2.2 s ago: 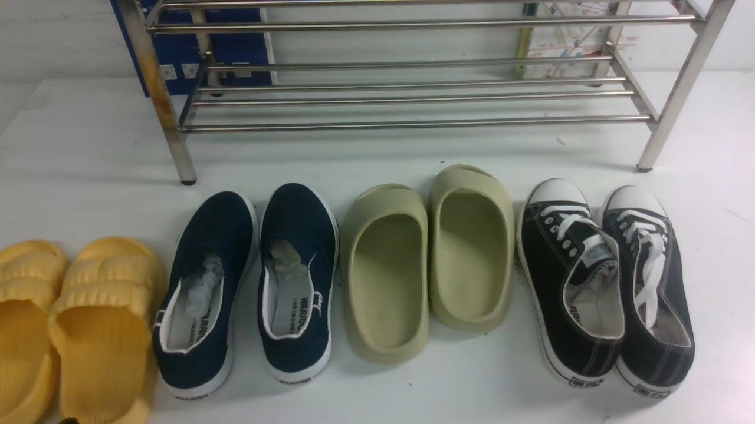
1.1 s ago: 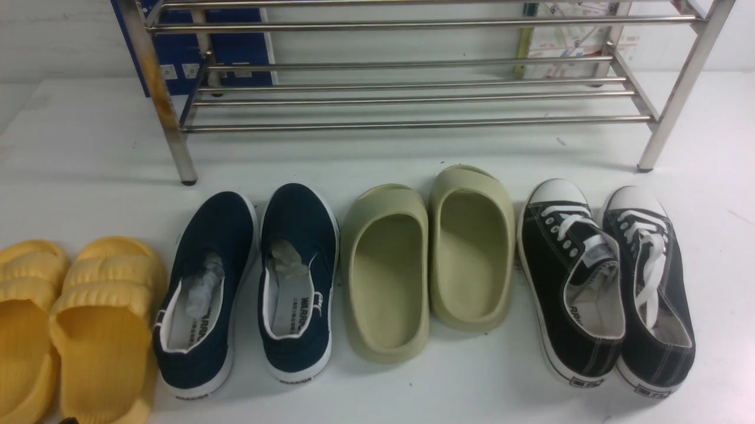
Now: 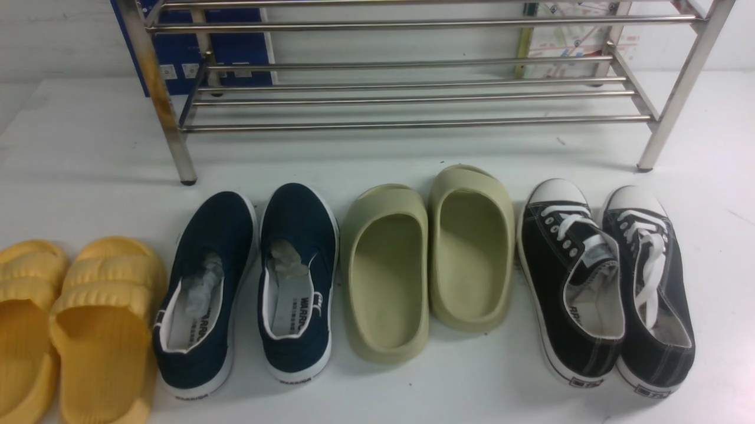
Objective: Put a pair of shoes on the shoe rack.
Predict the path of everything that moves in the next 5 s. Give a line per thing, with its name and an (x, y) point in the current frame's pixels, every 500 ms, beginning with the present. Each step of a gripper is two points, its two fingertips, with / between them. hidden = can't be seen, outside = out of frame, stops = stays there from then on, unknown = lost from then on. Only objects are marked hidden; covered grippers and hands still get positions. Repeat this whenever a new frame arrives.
navy slip-on shoe: (206, 294) (206, 294) (206, 294) (206, 294) (205, 289) (210, 226) (246, 151) (264, 121) (275, 106) stops
robot's left gripper: outside outside (155, 267)/(183, 258) (198, 306)/(225, 301) (214, 321)/(232, 319) (225, 237)/(227, 237) (264, 165)/(266, 165) (288, 129)/(289, 129) (288, 112)/(291, 112) (281, 107)/(319, 108) (265, 101)/(281, 101)

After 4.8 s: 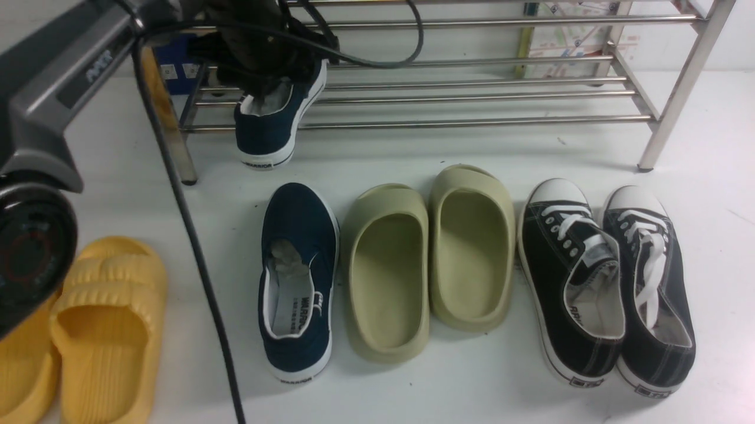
navy slip-on shoe: (280, 102) (280, 102) (281, 95) (282, 86) (282, 90) (287, 83) (292, 76) (297, 71) (302, 71) (303, 73) (289, 76)
navy slip-on shoe: (297, 283) (297, 283) (297, 283) (297, 283) (297, 283) (317, 244) (337, 206) (358, 168) (382, 132) (390, 106) (345, 110)
olive green slipper: (386, 273) (386, 273) (386, 273) (386, 273) (386, 273) (386, 266) (386, 259) stops
robot's left gripper: (260, 90)/(301, 90) (258, 158)/(258, 158) (275, 138)/(275, 138) (270, 122)/(270, 122) (235, 142)/(279, 137) (219, 300)/(270, 287) (279, 267)/(280, 266) (337, 161)/(338, 161) (350, 159)/(351, 159) (373, 110)/(373, 110) (322, 119)/(323, 118)

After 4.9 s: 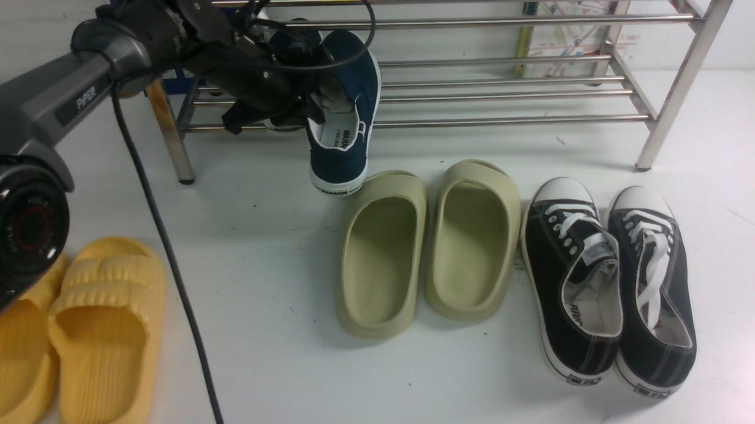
navy slip-on shoe: (344, 113) (345, 99) (346, 89) (345, 95) (342, 98) (341, 100) (341, 99) (346, 87) stops
robot's left gripper: (319, 119)/(320, 118) (321, 94)/(322, 93) (326, 94)/(328, 93) (319, 99)/(342, 83) (302, 73)/(331, 59) (294, 146)/(294, 146) (333, 188)/(333, 188) (334, 138)/(334, 138) (339, 130)/(339, 130) (297, 114)/(334, 107) (158, 97)/(158, 97)

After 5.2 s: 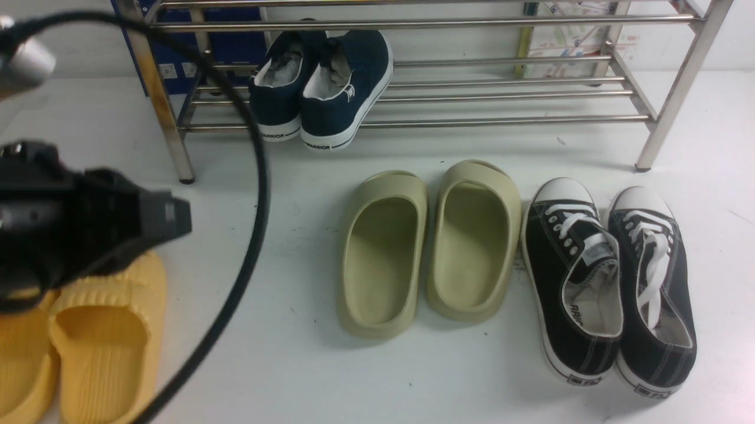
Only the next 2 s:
robot's left gripper: (179, 213)/(179, 213) (146, 268)/(146, 268) (21, 315)/(21, 315) outside outside

